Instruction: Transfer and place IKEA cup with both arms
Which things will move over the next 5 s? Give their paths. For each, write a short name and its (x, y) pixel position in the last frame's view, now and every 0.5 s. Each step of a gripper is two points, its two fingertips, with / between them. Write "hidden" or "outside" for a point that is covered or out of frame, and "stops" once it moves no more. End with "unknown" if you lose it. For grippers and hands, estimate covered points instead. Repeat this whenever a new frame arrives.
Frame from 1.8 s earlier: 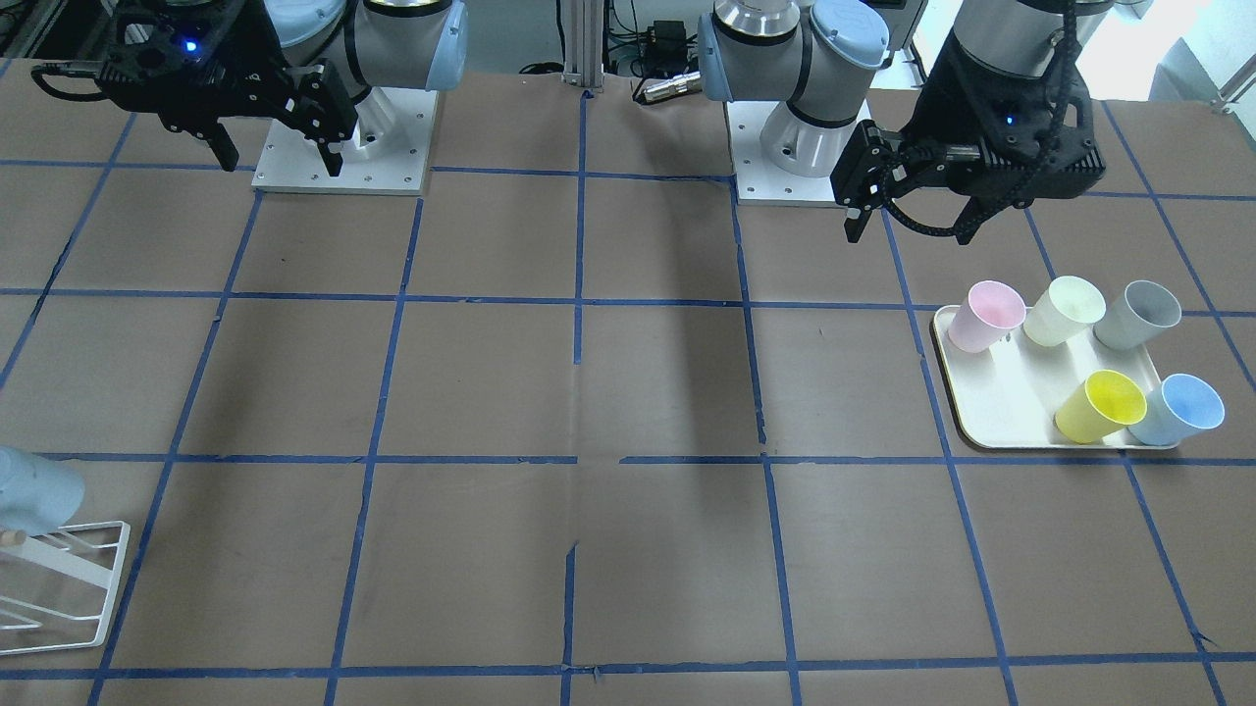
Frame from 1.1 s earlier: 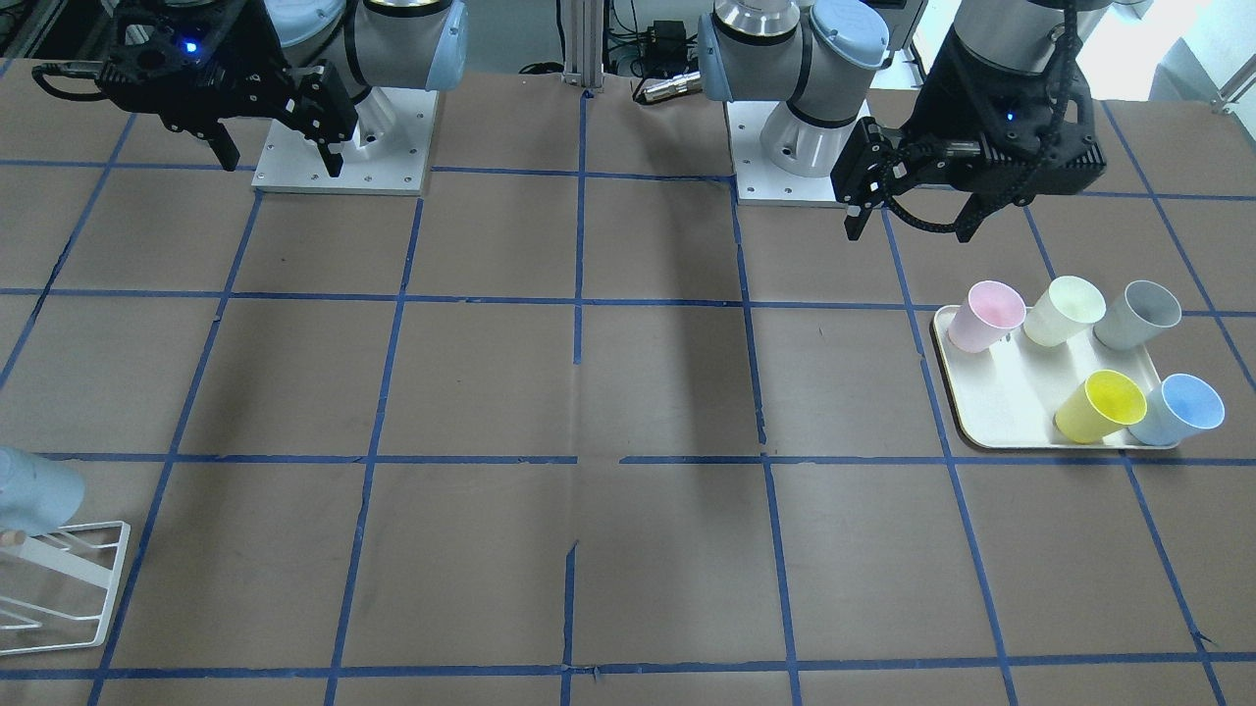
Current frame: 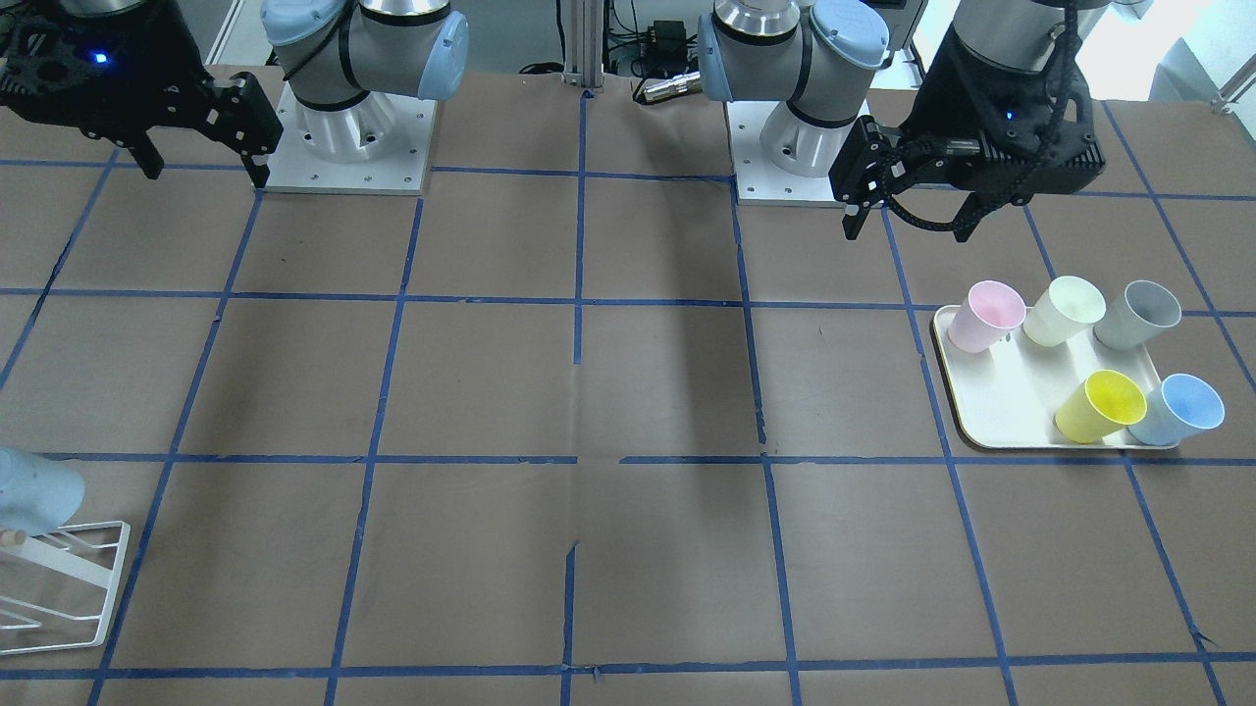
robot's right gripper: (260, 186)/(163, 177) (179, 207)/(82, 201) (138, 285)/(35, 288) (84, 342)/outside (56, 401)/outside (56, 443)/outside (54, 458)/outside (63, 463)/outside (66, 466)/outside (54, 472)/outside (37, 473)/outside

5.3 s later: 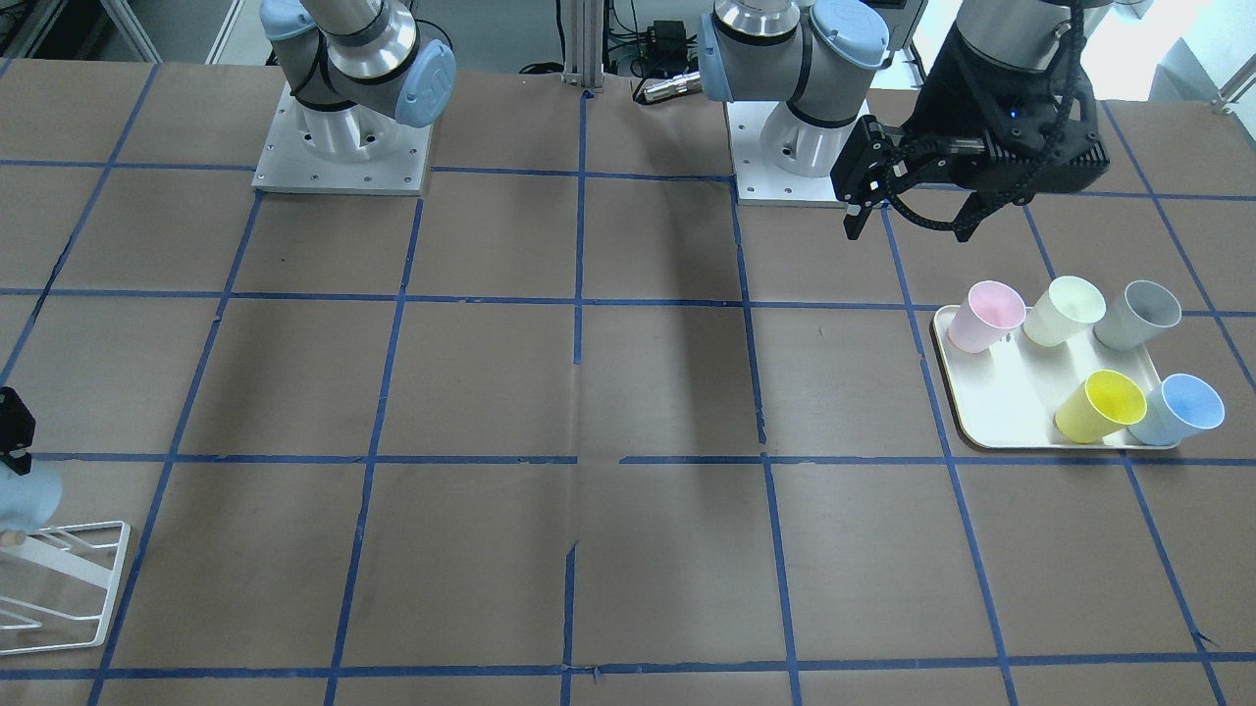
light blue cup: (10, 492) (5, 448) (4, 405) (94, 386) (265, 337) (441, 286) (554, 237) (582, 192) (598, 169) stops
robot's left gripper: (953, 236)/(853, 234) (954, 236)/(855, 234) (955, 236)/(856, 234) (955, 236)/(856, 234) (925, 237)/(835, 228) (905, 245)/(854, 223) (801, 261)/(790, 229) (699, 235)/(689, 189) (652, 214)/(644, 157) (652, 205)/(645, 145) (646, 203)/(643, 141)
robot's right gripper: (28, 468)/outside (3, 431)/outside outside (113, 359)/(40, 370) (289, 355)/(223, 356) (471, 293)/(415, 301) (580, 190)/(540, 218) (577, 147)/(568, 182) (572, 154)/(577, 185) stops

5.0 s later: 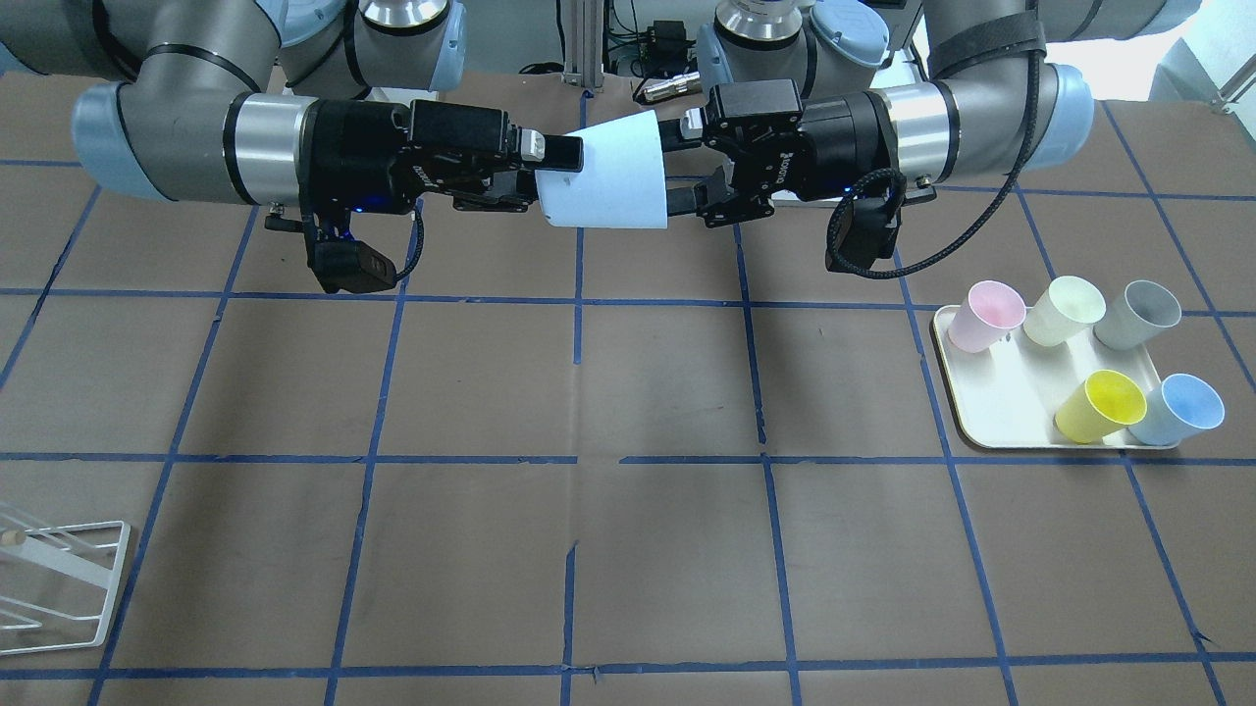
light blue cup: (606, 173) (608, 172) (610, 171) (612, 171) (611, 166) (609, 162) (623, 175) (662, 213) (831, 296) (947, 355) (971, 373)
robot's left gripper: (646, 203)/(643, 141) (647, 209)/(644, 148) (634, 207)/(628, 150) (618, 200)/(612, 161) (614, 196)/(613, 188) (617, 191)/(616, 187) (617, 186)/(616, 183) (679, 238)/(678, 236) (841, 318)/(839, 317) (1004, 369)/(1001, 369) (1043, 406)/(1040, 405)
robot's right gripper: (579, 157)/(582, 185) (580, 159)/(583, 184) (581, 158)/(585, 181) (584, 159)/(587, 181) (584, 164)/(587, 184) (583, 168)/(586, 185) (554, 183)/(564, 203) (402, 256)/(441, 262) (376, 270)/(376, 270) (372, 257)/(326, 245) (322, 246)/(237, 231)

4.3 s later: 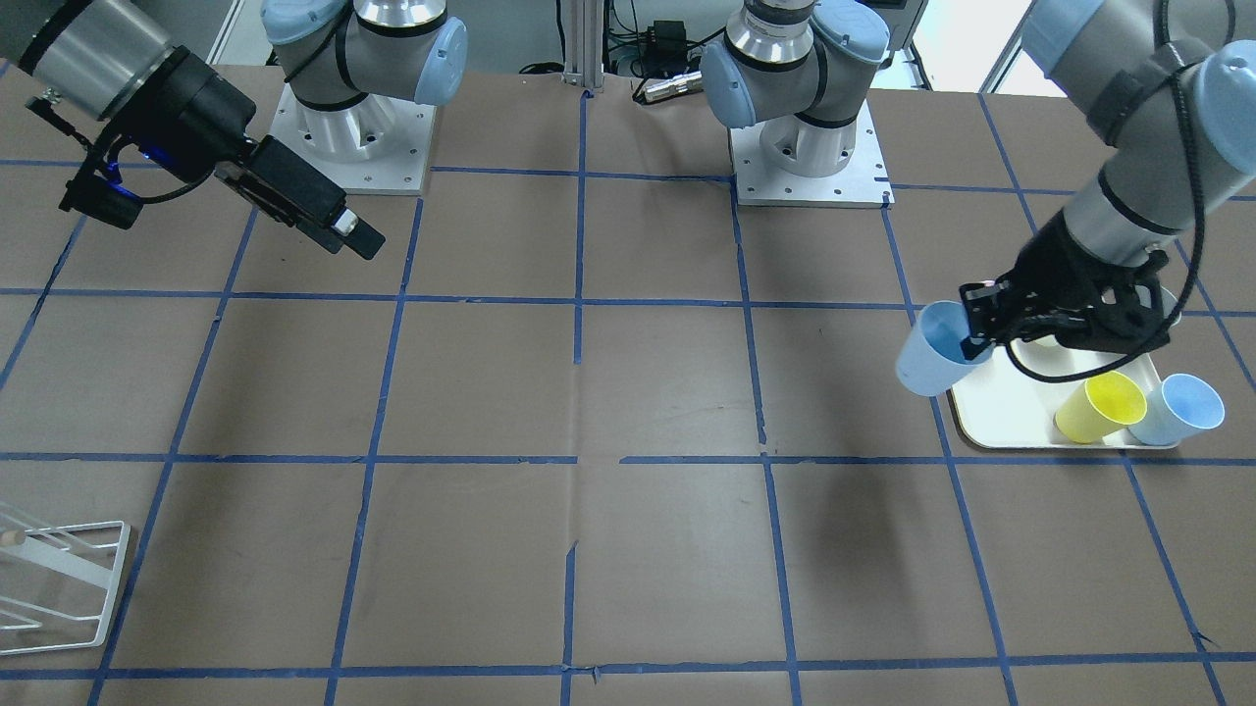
light blue cup: (938, 349) (962, 366) (987, 384) (1011, 401) stops
robot's left gripper: (961, 351)/(957, 351) (1032, 395)/(1029, 394) (1047, 413)/(1044, 412) (1040, 410)/(1038, 409) (1036, 411)/(1033, 410) (1033, 411)/(1030, 410) (1036, 414)/(1019, 410) (1059, 409)/(1015, 398) (1079, 390)/(1029, 378) (990, 351)/(916, 340) (920, 257)/(828, 251)
robot's right gripper: (376, 254)/(347, 249) (338, 258)/(264, 241) (324, 217)/(234, 205) (356, 215)/(266, 208) (354, 215)/(264, 208) (354, 209)/(265, 200) (356, 207)/(267, 199) (354, 205)/(264, 196) (354, 205)/(265, 196) (349, 215)/(258, 207) (350, 218)/(258, 211)

